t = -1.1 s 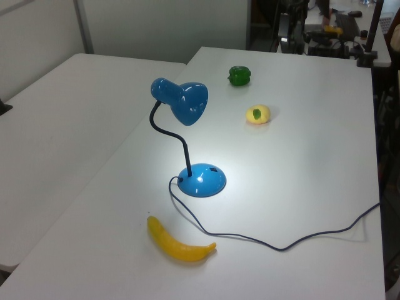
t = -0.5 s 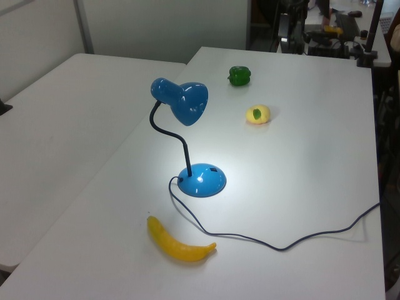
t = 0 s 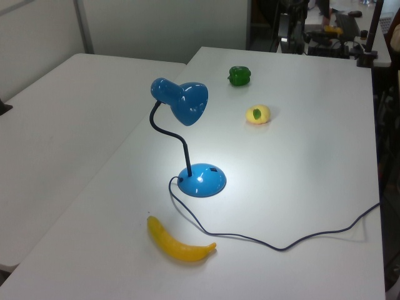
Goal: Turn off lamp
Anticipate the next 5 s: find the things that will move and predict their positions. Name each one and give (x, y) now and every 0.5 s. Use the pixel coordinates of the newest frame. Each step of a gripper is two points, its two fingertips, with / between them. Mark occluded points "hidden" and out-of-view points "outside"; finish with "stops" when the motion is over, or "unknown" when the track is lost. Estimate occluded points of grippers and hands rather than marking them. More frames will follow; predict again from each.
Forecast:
gripper: (298, 36)/(286, 49) (298, 37)/(286, 49) (297, 37)/(286, 49) (294, 44)/(289, 50) (292, 47)/(292, 47) (291, 48)/(291, 48) (285, 61)/(284, 61) (264, 83)/(264, 83) (255, 101)/(255, 101) (241, 123)/(241, 123) (234, 137)/(234, 137)

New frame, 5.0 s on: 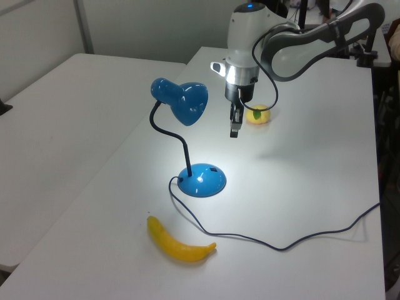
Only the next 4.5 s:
gripper: (234, 136)/(234, 136) (227, 146)/(227, 146) (220, 162)/(220, 162) (215, 167)/(215, 167) (216, 169)/(216, 169) (221, 170)/(221, 170) (243, 149)/(243, 149) (267, 96)/(267, 96) (288, 48)/(288, 49) (293, 41)/(289, 47)

